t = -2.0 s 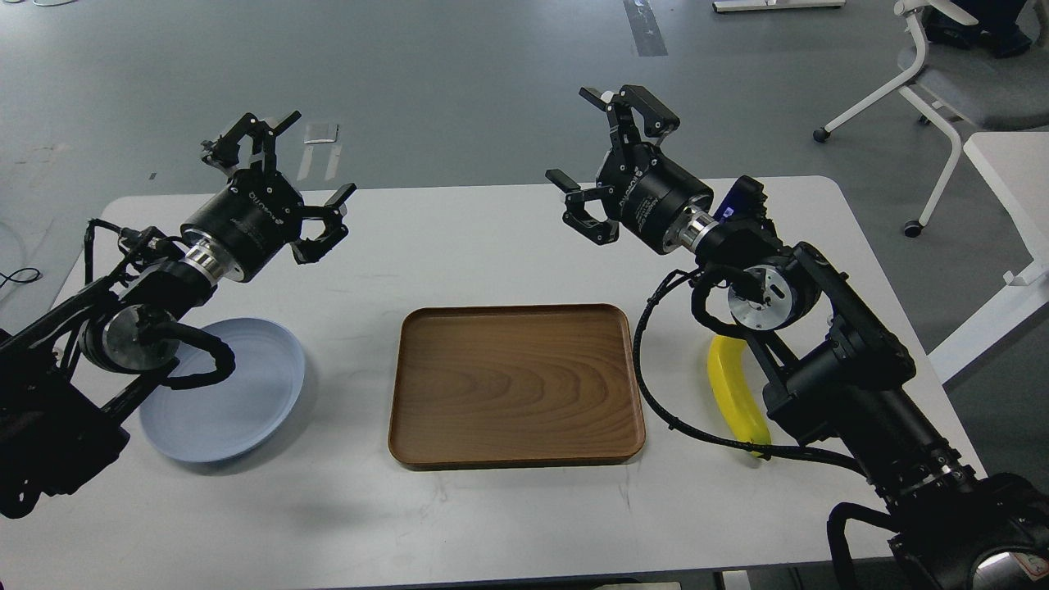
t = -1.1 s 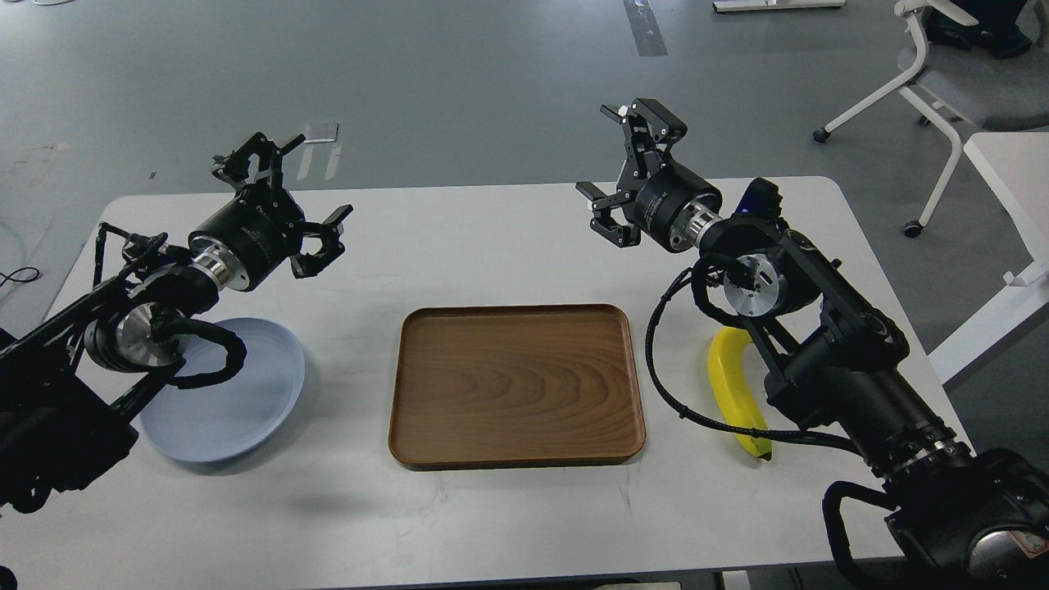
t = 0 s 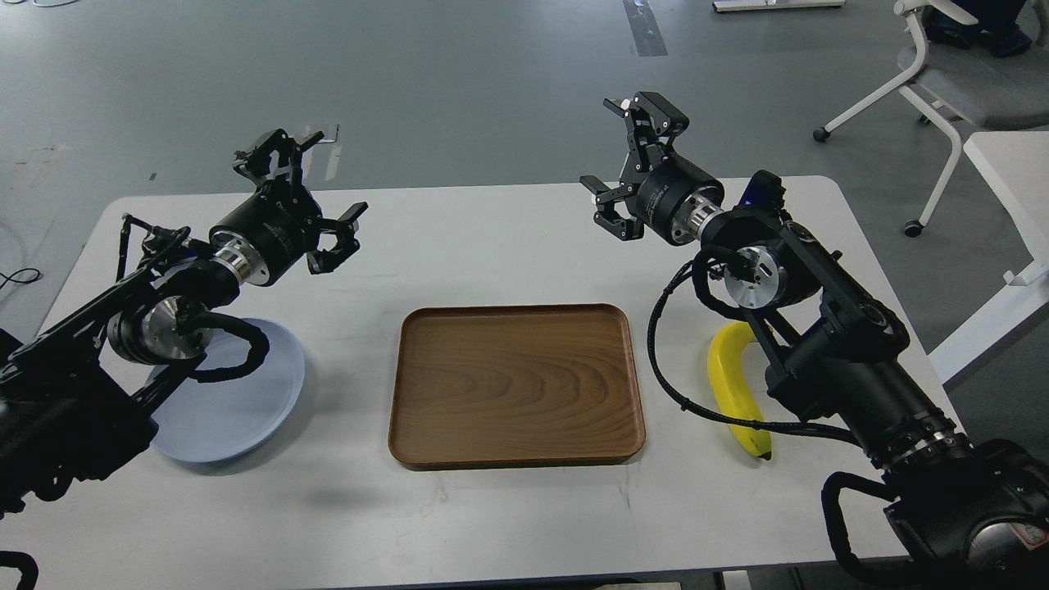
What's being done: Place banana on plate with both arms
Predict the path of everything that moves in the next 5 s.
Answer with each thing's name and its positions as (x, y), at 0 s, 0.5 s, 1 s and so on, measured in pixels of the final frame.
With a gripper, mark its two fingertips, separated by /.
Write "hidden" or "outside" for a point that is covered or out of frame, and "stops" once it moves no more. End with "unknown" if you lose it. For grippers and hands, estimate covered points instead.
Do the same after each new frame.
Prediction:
light blue plate: (223, 390) (223, 390) (223, 390) (223, 390) (223, 390) (223, 390) (223, 390) (220, 390) (229, 388) (307, 317) (471, 336)
robot's left gripper: (314, 139)/(357, 202) (318, 124)/(333, 189) (251, 138)/(206, 164) (187, 257)/(127, 257) (175, 296)/(112, 291) (160, 356)/(95, 349) (168, 378)/(114, 382) (147, 397)/(147, 397) (160, 375)/(160, 375) (242, 286)/(242, 286) (419, 299)/(419, 299)
robot's right gripper: (610, 105)/(585, 176) (610, 106)/(585, 177) (615, 110)/(588, 180) (615, 118)/(589, 187) (621, 121)/(594, 189) (642, 122)/(611, 189) (643, 123)/(611, 190) (644, 124)/(613, 191) (648, 129)/(616, 195) (650, 114)/(617, 181) (676, 51)/(634, 123)

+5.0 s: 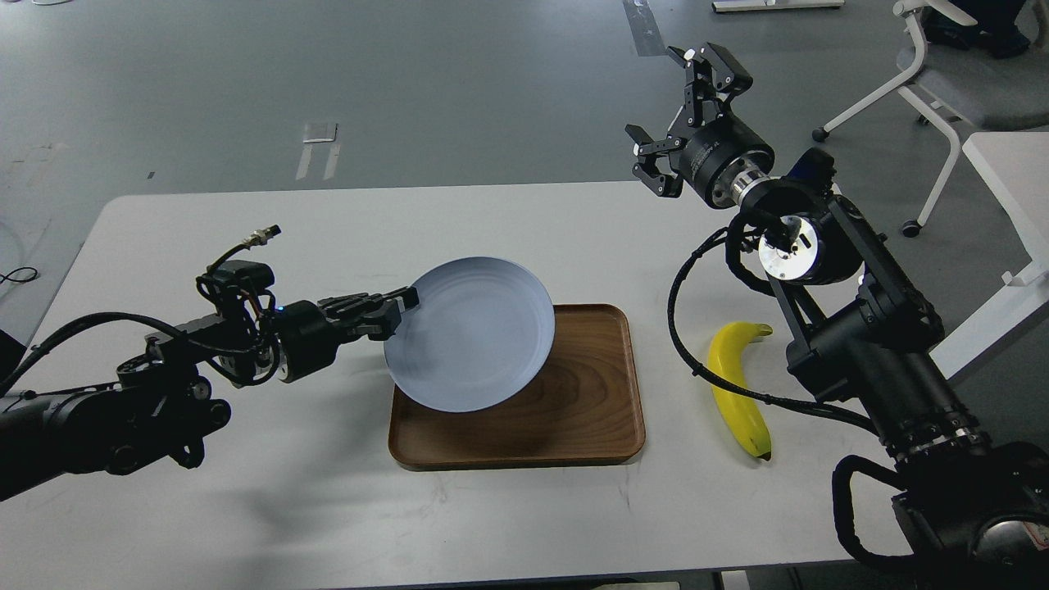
light blue plate: (469, 334) (518, 363) (511, 374) stops
yellow banana: (736, 388) (736, 388) (736, 388) (736, 388) (736, 388) (736, 388) (736, 388) (736, 379) (667, 370) (594, 369) (539, 373)
robot's left gripper: (414, 298)/(414, 298) (472, 323)/(472, 323) (477, 333)/(450, 322) (473, 223)/(431, 225) (354, 0)/(355, 68) (339, 54)/(371, 128) (334, 84)/(365, 154) (333, 116)/(363, 183) (333, 120)/(362, 187) stops
robot's right gripper: (674, 53)/(632, 124) (695, 44)/(650, 116) (701, 46)/(656, 117) (720, 44)/(680, 117) (687, 156)/(725, 189) (720, 292)/(770, 312) (707, 359)/(725, 365) (720, 359)/(720, 359) (572, 326)/(572, 326) (528, 351)/(528, 351) (507, 386)/(542, 371)

